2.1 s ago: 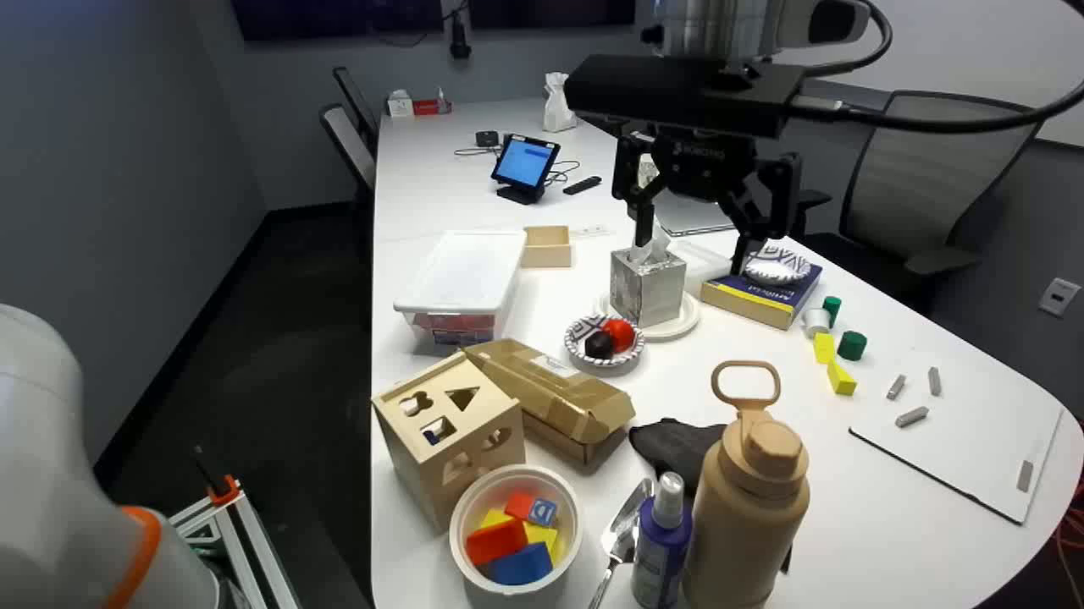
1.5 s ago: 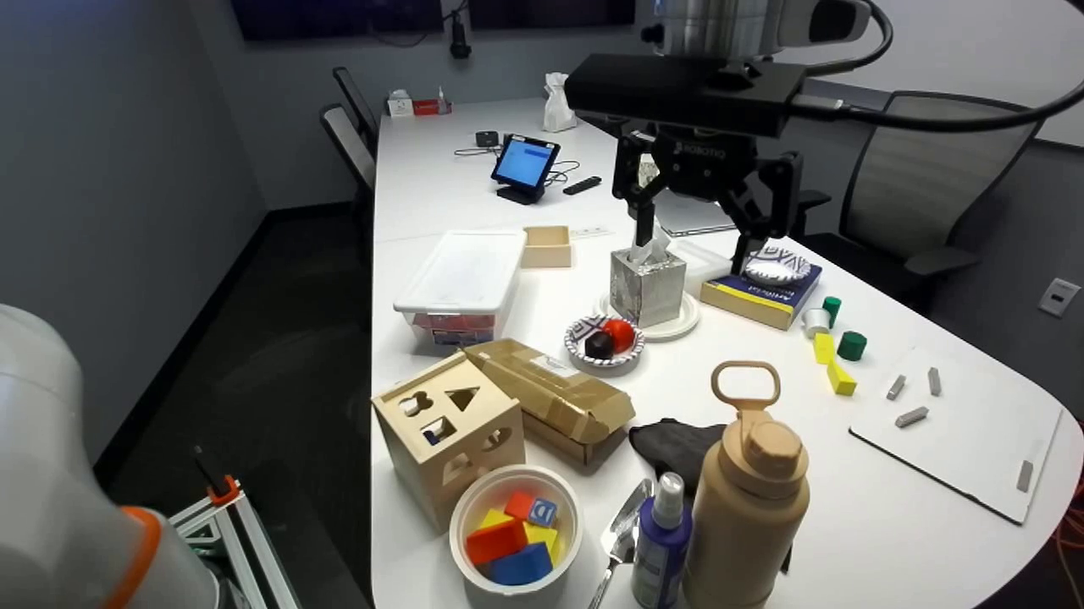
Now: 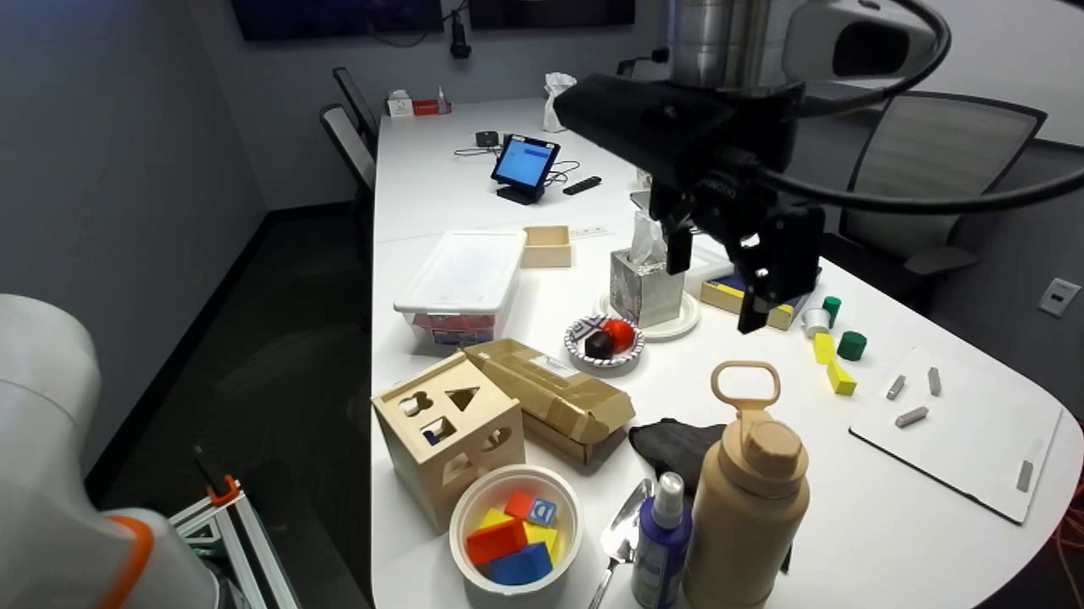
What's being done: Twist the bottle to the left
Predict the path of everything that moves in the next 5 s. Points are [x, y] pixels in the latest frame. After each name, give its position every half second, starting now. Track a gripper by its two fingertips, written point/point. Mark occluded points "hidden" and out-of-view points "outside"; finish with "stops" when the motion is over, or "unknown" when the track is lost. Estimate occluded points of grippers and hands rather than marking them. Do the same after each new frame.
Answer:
gripper: [749, 331]/[679, 278] [748, 437]/[699, 360] [775, 505]/[735, 408] [801, 513]/[758, 416] [810, 490]/[766, 402] [792, 479]/[751, 397] [785, 475]/[757, 416] [780, 467]/[762, 428] [782, 466]/[760, 427] stops

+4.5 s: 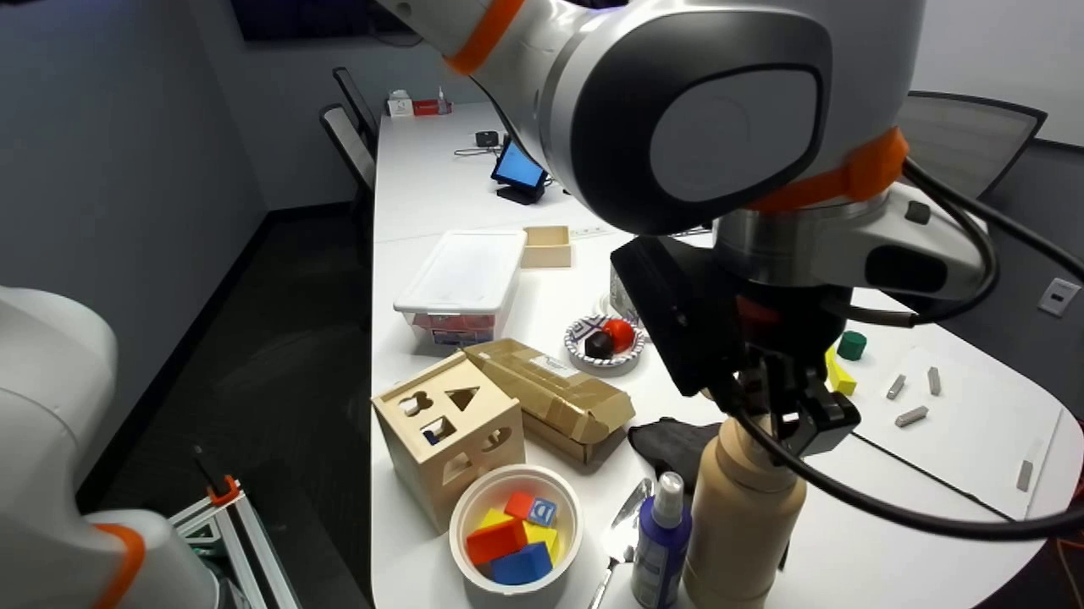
gripper: [781, 462]/[755, 424] [783, 462]/[753, 425] [783, 458]/[750, 423] [782, 456]/[744, 422] [778, 450]/[736, 420] [783, 443]/[738, 417] [784, 440]/[737, 417] stops

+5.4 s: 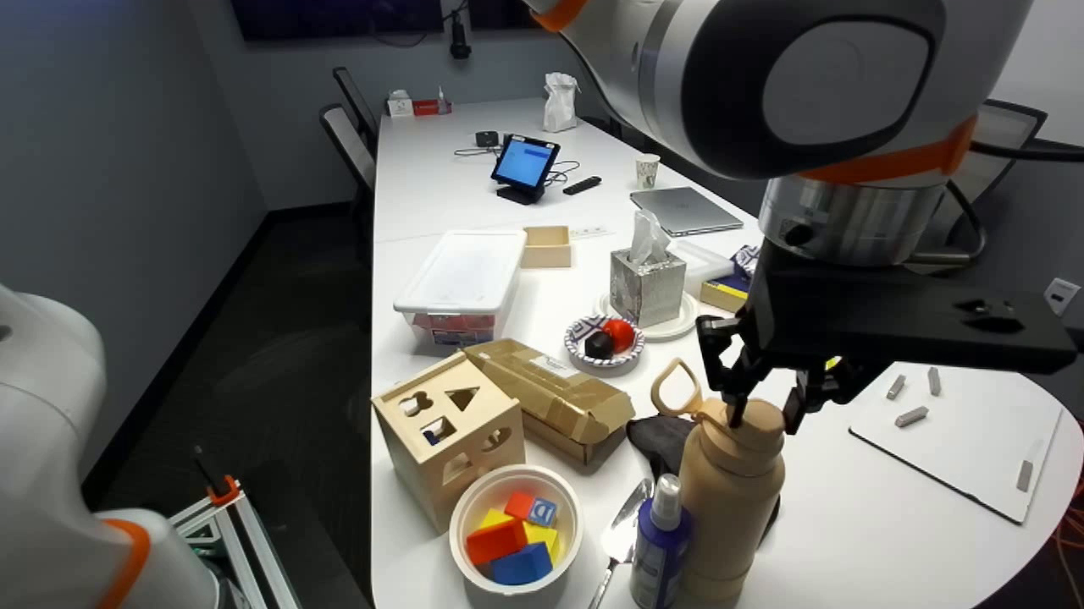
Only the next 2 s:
gripper: [782, 431]/[733, 426] [784, 429]/[737, 429] [787, 429]/[740, 430] [791, 439]/[700, 438] [807, 404]/[710, 404]

